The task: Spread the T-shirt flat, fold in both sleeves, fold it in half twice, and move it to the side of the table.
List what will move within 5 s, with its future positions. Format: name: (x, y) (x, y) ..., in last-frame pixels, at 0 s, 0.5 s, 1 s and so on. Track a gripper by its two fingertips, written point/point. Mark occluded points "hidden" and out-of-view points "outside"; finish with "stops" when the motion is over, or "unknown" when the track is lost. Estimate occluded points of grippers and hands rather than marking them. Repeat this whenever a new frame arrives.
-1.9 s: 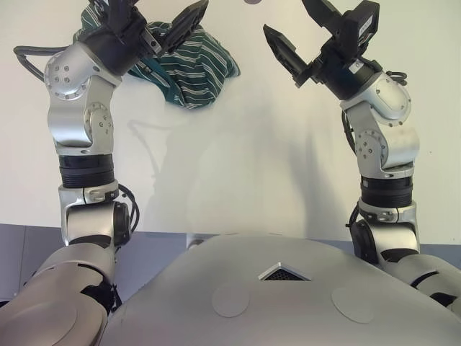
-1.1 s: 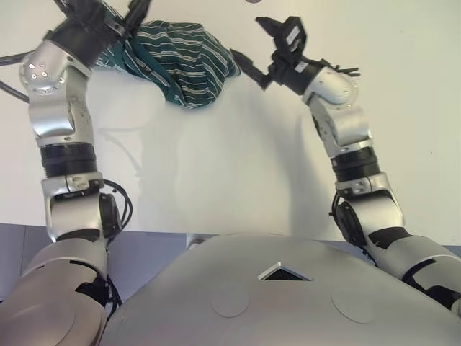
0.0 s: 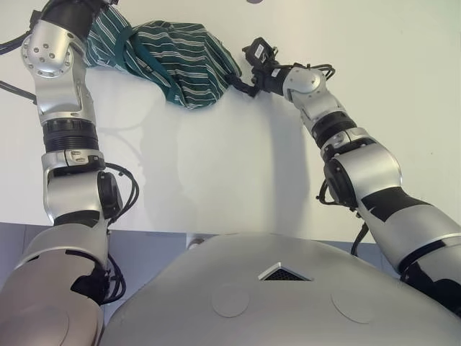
green striped T-shirt: (163, 55) (163, 57) (196, 64) (244, 58) (261, 51) (260, 51) (260, 51) (260, 51) (260, 51) (259, 48) (251, 9)
left gripper: outside (103, 27)/(133, 66) (166, 48)/(184, 84) (177, 25)/(195, 58) (170, 0)/(202, 15) (211, 5)/(226, 32) (226, 8)/(224, 49) (226, 13)/(223, 43) (234, 22)/(232, 27) (230, 19)/(229, 23) outside
right gripper: (242, 49)/(224, 76) (236, 33)/(219, 66) (251, 33)/(237, 62) (311, 37)/(293, 61) (359, 30)/(334, 59) (344, 56)/(324, 89) (324, 82)/(312, 105) (319, 91)/(315, 100) (316, 96)/(316, 100) (323, 90)/(322, 94) outside

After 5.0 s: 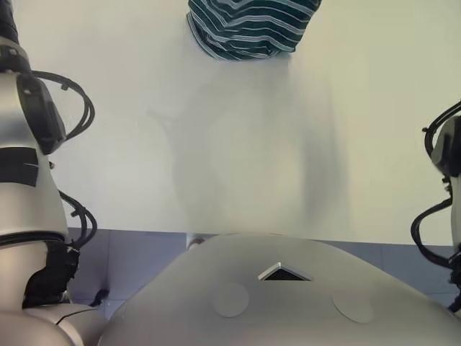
green striped T-shirt: (251, 9) (239, 5) (250, 3) (247, 94) (239, 135) (239, 136) (242, 136) (243, 136) (244, 134) (243, 133) (263, 117)
left gripper: outside outside outside (198, 201)/(197, 206) (181, 220)/(183, 241) (195, 92)/(205, 107) (205, 61)/(210, 77) (214, 63)/(214, 79) (215, 63)/(217, 78) (212, 61)/(214, 76) (214, 60)/(215, 74)
right gripper: outside outside outside (299, 174)/(301, 179) (323, 201)/(330, 222) (321, 135)/(321, 160) (344, 126)/(343, 152) (315, 62)/(307, 78) (362, 42)/(354, 53) (299, 30)/(283, 43) (358, 41)/(349, 46)

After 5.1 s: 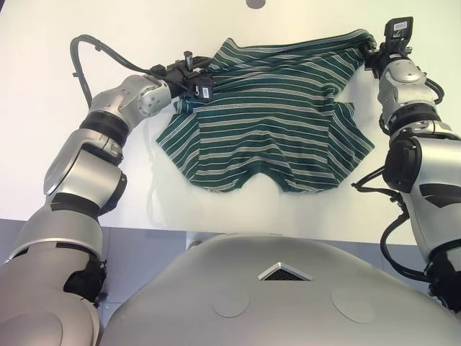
green striped T-shirt: (267, 114) (222, 115) (238, 119) (251, 142) (248, 130) (243, 101) (243, 107) (247, 109) stops
left gripper: (215, 60)/(215, 74) (169, 53)/(174, 68) outside outside (197, 55)/(206, 68) (158, 9)/(178, 11) (139, 11)/(154, 24) (132, 106)/(135, 121) (134, 130)/(134, 144) (141, 124)/(142, 134) (153, 126)/(152, 131)
right gripper: (370, 43)/(362, 47) (331, 22)/(313, 32) (299, 119)/(297, 143) (316, 83)/(307, 112) (312, 45)/(299, 71) (311, 12)/(295, 42) (299, 93)/(292, 121) (342, 76)/(327, 100) (361, 59)/(342, 81) (367, 53)/(348, 75) (364, 56)/(346, 78)

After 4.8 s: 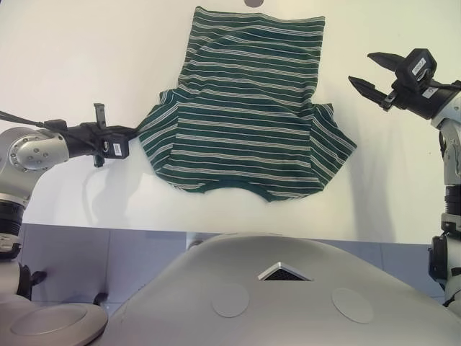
left gripper: (140, 130)/(139, 133) (173, 121)/(171, 127) (199, 118)/(198, 126) (209, 103)/(214, 123) (207, 88)/(213, 127) (205, 82)/(212, 129) (203, 81)/(211, 128) (204, 79)/(212, 125) (206, 77)/(213, 123) (204, 73)/(215, 120) (185, 135)/(181, 178)
right gripper: (367, 55)/(349, 76) (360, 57)/(342, 79) (354, 61)/(337, 82) (369, 99)/(357, 120) (367, 128)/(359, 150) (359, 140)/(356, 155) (351, 142)/(351, 149) (326, 135)/(326, 139) (287, 119)/(287, 125) (274, 107)/(270, 123) (301, 170)/(302, 190)

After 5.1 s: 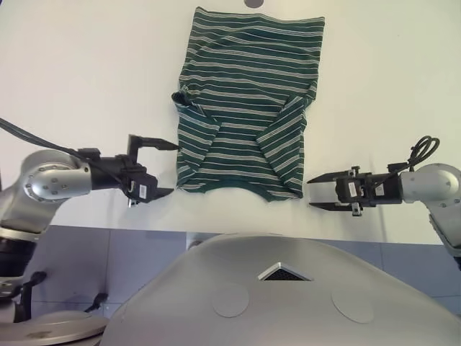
green striped T-shirt: (248, 103) (248, 103) (248, 103) (248, 103) (248, 103) (246, 135) (249, 101) (250, 76) (245, 87) (240, 97) (238, 102)
left gripper: (181, 148)/(174, 190) (196, 141)/(187, 183) (200, 140)/(189, 180) (196, 159)/(186, 182) (190, 176)/(189, 180) (177, 183)/(177, 191) (190, 103)/(191, 108) (193, 36)/(199, 40) (156, 26)/(181, 30) (118, 15)/(163, 20) (111, 15)/(163, 22)
right gripper: (306, 182)/(308, 204) (311, 170)/(313, 196) (298, 159)/(299, 192) (287, 174)/(292, 195) (293, 181)/(294, 187) (319, 196)/(321, 204) (308, 108)/(308, 114) (296, 35)/(296, 46) (279, 24)/(283, 68) (262, 13)/(270, 90) (283, 28)/(282, 101)

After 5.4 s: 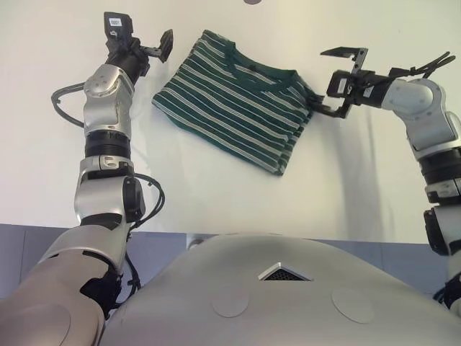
green striped T-shirt: (237, 102) (246, 98) (256, 94) (261, 93) (261, 93) (261, 94) (261, 94) (261, 93) (264, 105) (260, 108) (252, 103)
left gripper: (122, 22)/(172, 29) (140, 13)/(185, 36) (157, 5)/(198, 43) (175, 20)/(206, 66) (194, 71)/(207, 112) (214, 121)/(207, 158) (209, 130)/(203, 151) (206, 136)/(204, 142) (196, 112)/(195, 116) (195, 86)/(195, 89) (202, 67)/(203, 70)
right gripper: (320, 53)/(305, 103) (319, 33)/(303, 63) (318, 12)/(302, 24) (314, 22)/(299, 30) (306, 79)/(297, 106) (299, 135)/(295, 182) (289, 138)/(285, 163) (287, 148)/(287, 155) (300, 112)/(301, 118) (300, 82)/(301, 87) (288, 69)/(288, 74)

